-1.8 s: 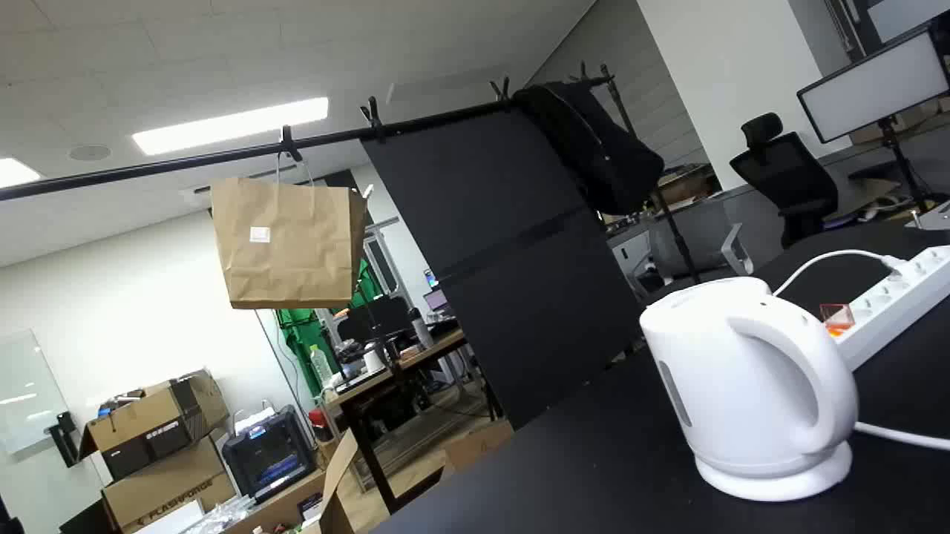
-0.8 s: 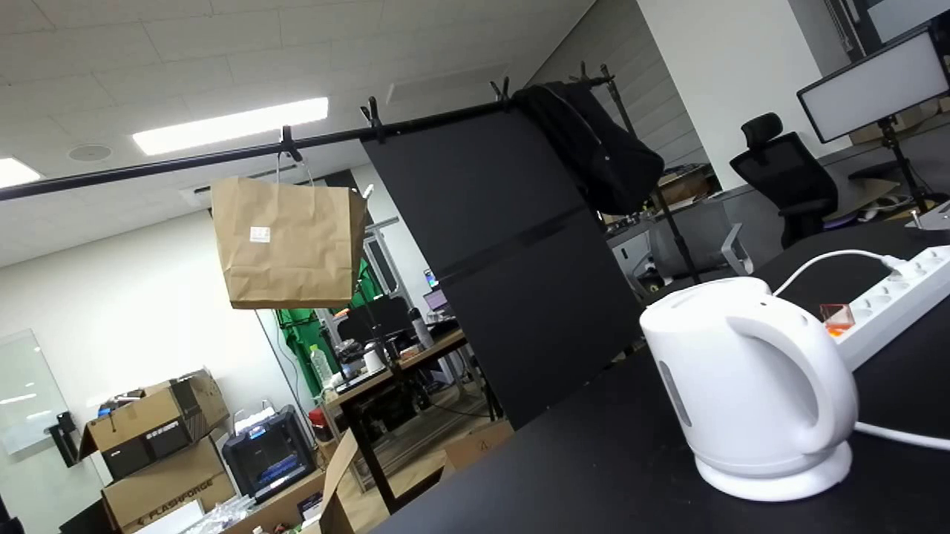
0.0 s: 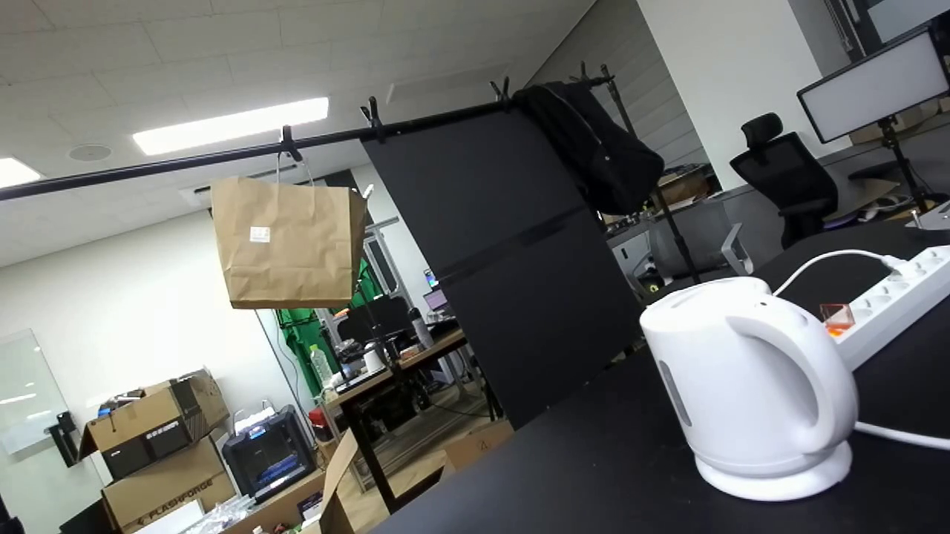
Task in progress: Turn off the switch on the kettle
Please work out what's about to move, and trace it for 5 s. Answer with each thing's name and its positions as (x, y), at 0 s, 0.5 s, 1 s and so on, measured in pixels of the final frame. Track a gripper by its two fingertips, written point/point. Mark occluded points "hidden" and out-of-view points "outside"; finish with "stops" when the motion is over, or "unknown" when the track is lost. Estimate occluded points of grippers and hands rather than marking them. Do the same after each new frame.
black robot gripper: outside outside (732, 19)/(790, 25) (726, 103)/(780, 91) (726, 114)/(779, 100) (737, 150)/(786, 129) (776, 223)/(819, 211) (772, 227)/(820, 212) (781, 248)/(833, 209) (782, 249)/(834, 209) (771, 248)/(825, 210)

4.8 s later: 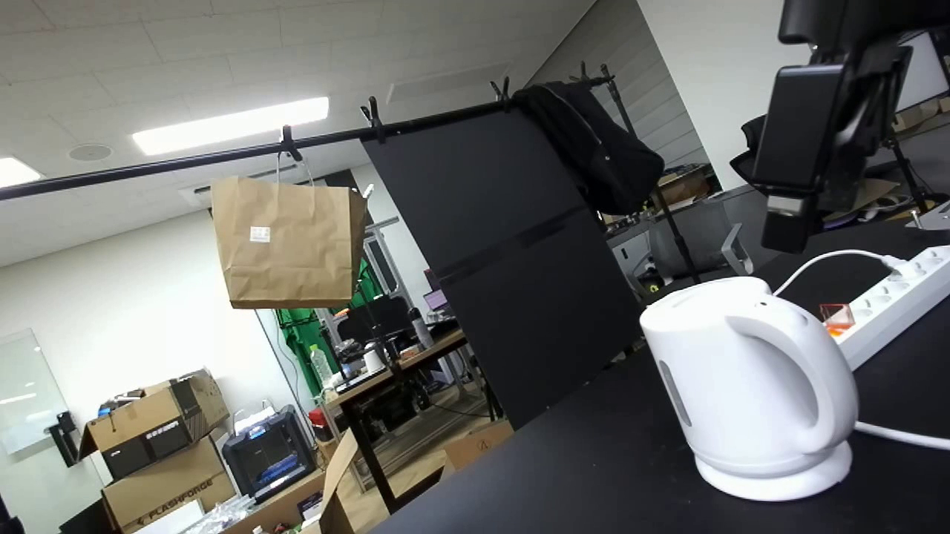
black robot gripper: (782, 249)/(834, 209) (754, 247)/(810, 211) (734, 254)/(792, 221) (725, 275)/(784, 245) (737, 310)/(791, 277) (726, 349)/(780, 310) (706, 354)/(761, 313) (690, 343)/(745, 307) (679, 346)/(735, 308) (678, 349)/(733, 310) (692, 356)/(747, 314)

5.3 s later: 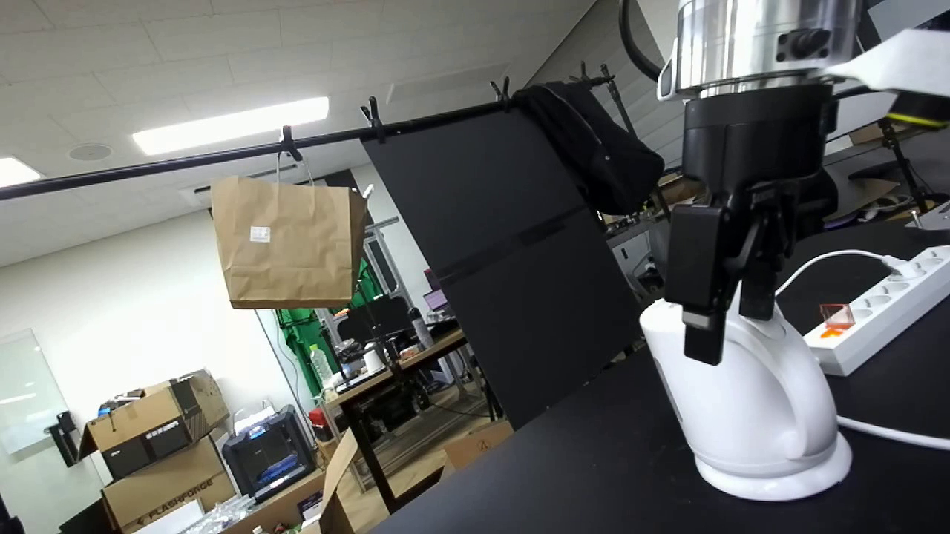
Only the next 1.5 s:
black robot gripper: (701, 360)/(756, 317) (705, 367)/(758, 322) (721, 394)/(769, 341) (709, 423)/(756, 361)

